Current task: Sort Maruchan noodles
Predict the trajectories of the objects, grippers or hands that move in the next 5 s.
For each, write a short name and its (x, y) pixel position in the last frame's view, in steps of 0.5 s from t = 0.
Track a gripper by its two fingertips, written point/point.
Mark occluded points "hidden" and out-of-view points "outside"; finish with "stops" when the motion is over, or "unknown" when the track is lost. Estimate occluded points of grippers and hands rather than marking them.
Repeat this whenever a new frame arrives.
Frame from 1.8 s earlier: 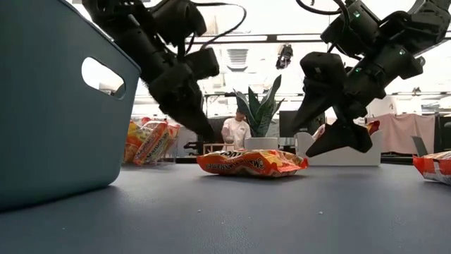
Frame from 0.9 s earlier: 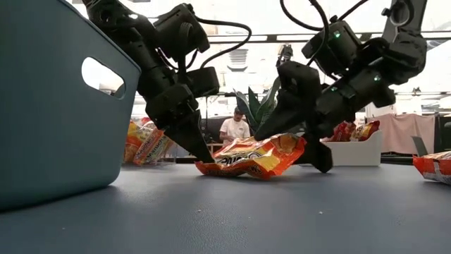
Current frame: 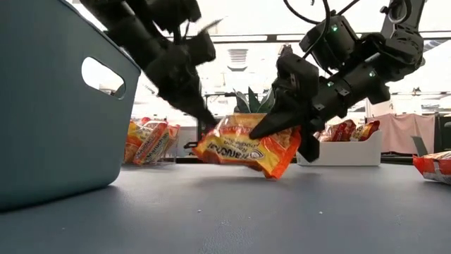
orange Maruchan ramen packet: (248, 145) (245, 139) (242, 134) (239, 129) (236, 127) (189, 72) (143, 82) (118, 104) (122, 122) (127, 131) (132, 137)
robot's left gripper: (213, 127)/(213, 127) (210, 85)/(209, 81) (216, 111)/(218, 99) (224, 119)/(225, 112) (222, 116)/(223, 112) (186, 66)/(187, 61) (120, 58)/(125, 59) (111, 105)/(116, 108) (115, 120)/(119, 123) (119, 125)/(122, 127) (126, 127)/(132, 130)
robot's right gripper: (252, 137)/(255, 146) (254, 134)/(255, 139) (248, 129)/(248, 133) (246, 123)/(246, 128) (246, 109)/(248, 119) (257, 53)/(260, 63) (254, 46)/(258, 54) stops

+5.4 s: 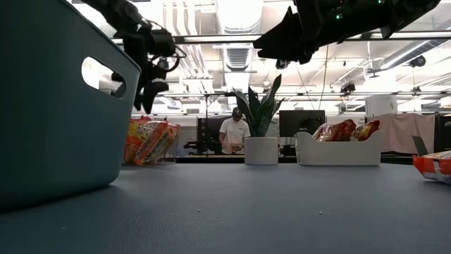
orange Maruchan ramen packet: (443, 168) (443, 168) (443, 168) (443, 168) (299, 165) (258, 164) (257, 164) (257, 164) (257, 164) (246, 162) (246, 162)
robot's left gripper: (139, 111)/(147, 114) (163, 86)/(170, 87) (172, 66)/(177, 65) (171, 68)/(176, 68) (171, 70)/(176, 70) (187, 95)/(183, 92) (213, 116)/(206, 115) (214, 97)/(210, 93) (236, 75)/(235, 70) (232, 71)/(231, 65) (226, 102)/(227, 98)
robot's right gripper: (254, 46)/(258, 54) (260, 59)/(264, 72) (338, 70)/(339, 89) outside (329, 76)/(328, 78) (330, 99)/(330, 102) (284, 119)/(285, 120) (285, 122)/(287, 124) (254, 127)/(255, 129) (238, 144)/(240, 145) (274, 104)/(275, 106)

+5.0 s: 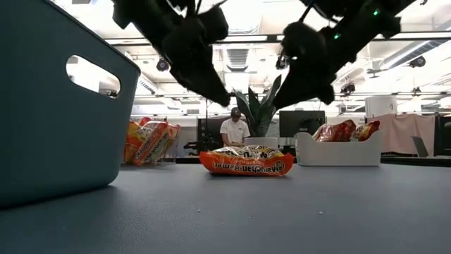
orange Maruchan ramen packet: (246, 162) (246, 162) (246, 161) (246, 159) (245, 157) (243, 157) (241, 157) (239, 154) (237, 150) (233, 142) (231, 135)
robot's left gripper: (226, 102)/(227, 98) (214, 125)/(214, 125) (214, 146)/(214, 146) (212, 149)/(212, 149) (209, 162)/(209, 162) (206, 164)/(206, 164) (198, 170)/(198, 170) (200, 170)/(200, 170) (202, 167)/(202, 167) (208, 113)/(208, 113) (214, 98)/(214, 94)
robot's right gripper: (274, 104)/(275, 106) (294, 112)/(296, 114) (298, 126)/(300, 128) (290, 119)/(298, 130) (266, 131)/(280, 154) (252, 147)/(267, 168) (253, 138)/(267, 160) (235, 135)/(246, 156) (237, 139)/(243, 149) (238, 132)/(241, 140) (241, 131)/(241, 134)

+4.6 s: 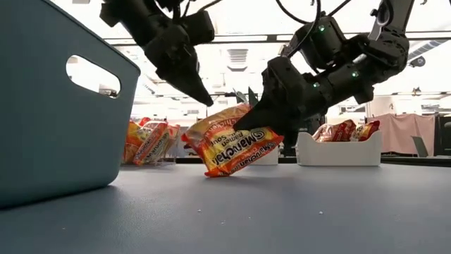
orange Maruchan ramen packet: (232, 140) (231, 134) (232, 135) (204, 110) (157, 68) (120, 75) (107, 99) (107, 115) hidden hidden hidden
robot's left gripper: (210, 105)/(210, 105) (216, 103)/(216, 99) (219, 122)/(217, 118) (216, 115)/(216, 114) (157, 60)/(157, 61) (121, 63)/(124, 64) (107, 91)/(110, 93) (110, 101)/(113, 103) (108, 99)/(115, 105) (108, 100)/(116, 106) (148, 66)/(154, 65)
robot's right gripper: (238, 131)/(240, 138) (242, 131)/(242, 133) (242, 132)/(242, 133) (247, 101)/(248, 108) (270, 17)/(271, 27) (287, 5)/(286, 14) (290, 9)/(289, 16) stops

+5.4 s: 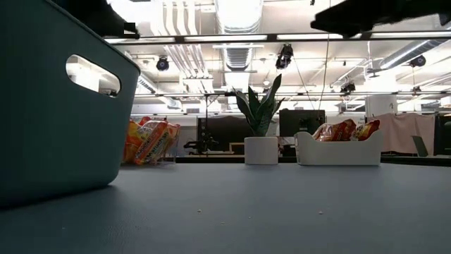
robot's left gripper: (141, 35)/(139, 30) (126, 36)/(126, 36) (110, 42)/(110, 42) (114, 65)/(114, 65) (119, 82)/(119, 82) (117, 93)/(117, 93) (118, 99)/(118, 99) stops
robot's right gripper: (313, 17)/(309, 24) (340, 20)/(334, 30) (355, 21)/(349, 30) (348, 57)/(343, 64) (343, 86)/(348, 89) stops

